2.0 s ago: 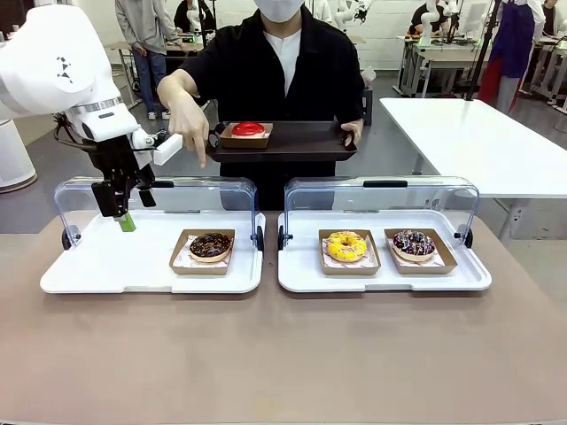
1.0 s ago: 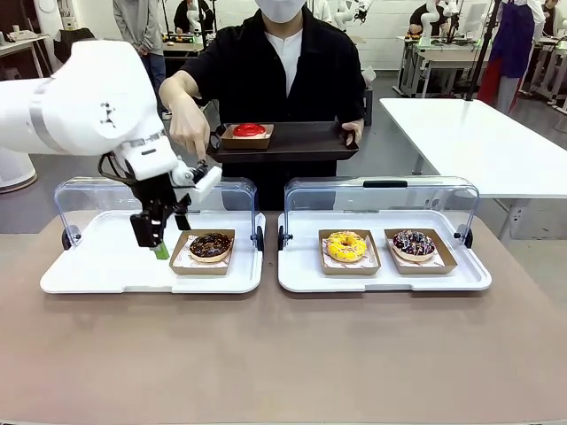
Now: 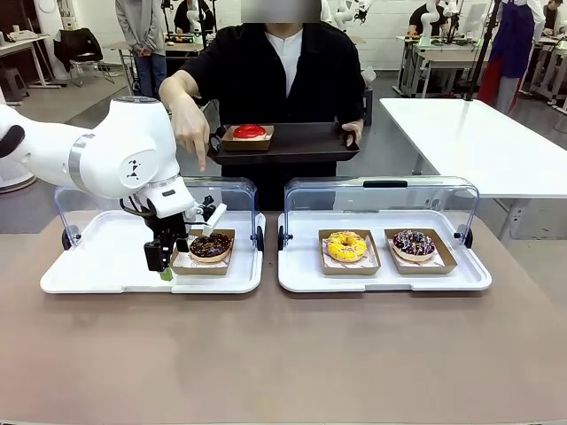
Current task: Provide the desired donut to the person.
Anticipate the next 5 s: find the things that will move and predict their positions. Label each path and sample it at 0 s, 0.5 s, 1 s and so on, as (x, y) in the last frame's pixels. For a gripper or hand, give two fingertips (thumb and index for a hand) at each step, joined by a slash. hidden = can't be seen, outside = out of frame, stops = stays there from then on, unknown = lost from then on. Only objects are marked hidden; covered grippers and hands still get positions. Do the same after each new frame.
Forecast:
chocolate donut in paper box: (203, 251) (203, 251) (203, 251) (203, 252) (206, 252) (203, 249) (190, 227) (186, 170) (188, 132) (190, 125) (192, 125)
red donut in paper box: (247, 137) (248, 137) (248, 137) (248, 137) (247, 137) (247, 137) (246, 138) (242, 140) (233, 150) (227, 156) (224, 156)
black serving tray: (283, 143) (283, 143) (283, 143) (283, 143) (283, 143) (283, 143) (282, 144) (278, 146) (273, 158) (270, 165) (266, 165)
hand on the left: (206, 144)/(202, 170) (206, 143)/(201, 170) (206, 143)/(200, 170) (206, 143)/(201, 170) (205, 142)/(201, 169) (200, 134)/(195, 155) (202, 131)/(196, 143) (207, 133)/(200, 148) (193, 141)/(190, 162) (183, 148)/(184, 171) (179, 148)/(180, 171)
hand on the right: (343, 127)/(347, 146) (343, 127)/(347, 145) (343, 127)/(347, 144) (343, 127)/(347, 144) (343, 127)/(347, 144) (343, 127)/(348, 145) (343, 127)/(348, 146) (344, 130)/(348, 149) (352, 142)/(354, 162) (356, 149)/(356, 170) (355, 148)/(353, 170)
robot's left gripper: (167, 280)/(184, 254) (171, 274)/(186, 250) (179, 274)/(184, 264) (180, 275)/(185, 266) (184, 272)/(184, 272) (183, 268)/(183, 268) (161, 232)/(162, 231) (154, 168)/(154, 167) (163, 126)/(164, 126) stops

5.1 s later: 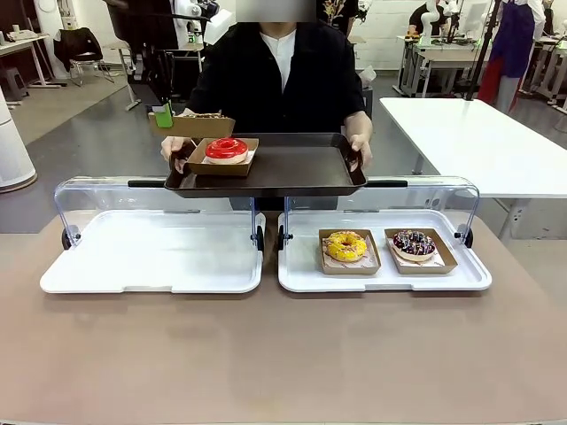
chocolate donut in paper box: (192, 125) (198, 126) (270, 107) (283, 126) (295, 145) (300, 153) (300, 153) (299, 152) (297, 152) (295, 152) (291, 154)
hand on the right: (354, 148)/(353, 169) (353, 148)/(349, 170) (353, 147)/(348, 170) (355, 145)/(349, 169) (356, 144)/(349, 167) (356, 141)/(349, 165) (355, 138)/(350, 162) (353, 134)/(351, 159) (348, 133)/(349, 159) (345, 134)/(347, 160) (343, 137)/(343, 162)
robot's left gripper: (167, 126)/(167, 125) (172, 126)/(173, 125) (244, 109)/(245, 108) (278, 132)/(278, 132) (283, 149)/(283, 149) (279, 163)/(280, 161) (279, 165)/(283, 157) (279, 163)/(286, 148) (273, 152)/(282, 135) (212, 103)/(228, 88) (102, 164)/(132, 140)

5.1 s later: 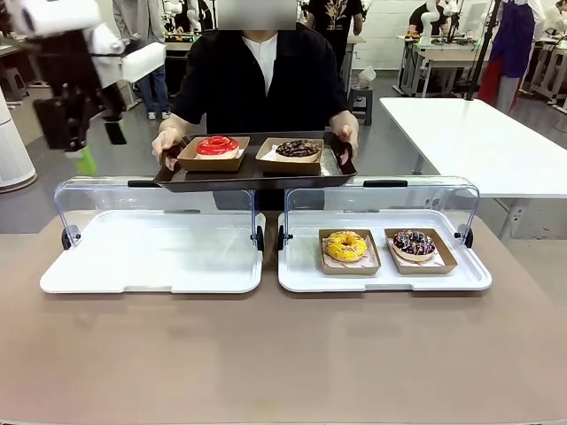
chocolate donut in paper box: (291, 155) (293, 149) (343, 132) (397, 116) (426, 114) (448, 126) (457, 134) (467, 141) (473, 145) stops
red donut in paper box: (214, 153) (218, 145) (277, 135) (356, 128) (414, 129) (448, 144) (462, 151) (476, 159) (484, 163) stops
black serving tray: (255, 161) (259, 154) (318, 139) (384, 126) (423, 125) (454, 139) (465, 146) (476, 153) (483, 158) stops
hand on the left: (167, 146)/(171, 167) (170, 137)/(175, 158) (238, 132)/(243, 151) (334, 130)/(338, 145) (414, 136)/(411, 146) (461, 157)/(454, 163) (475, 163)/(471, 170) (490, 170)/(488, 176) (499, 174)/(498, 181) stops
hand on the right: (343, 137)/(343, 162) (344, 134)/(344, 158) (364, 118)/(378, 130) (389, 102)/(408, 105) (422, 100)/(414, 107) (431, 114)/(418, 121) (439, 121)/(425, 128) (447, 128)/(432, 135) (452, 133)/(437, 139) stops
robot's left gripper: (89, 173)/(119, 147) (66, 179)/(94, 153) (69, 180)/(98, 153) (69, 180)/(97, 153) (42, 139)/(66, 115) outside outside outside outside stops

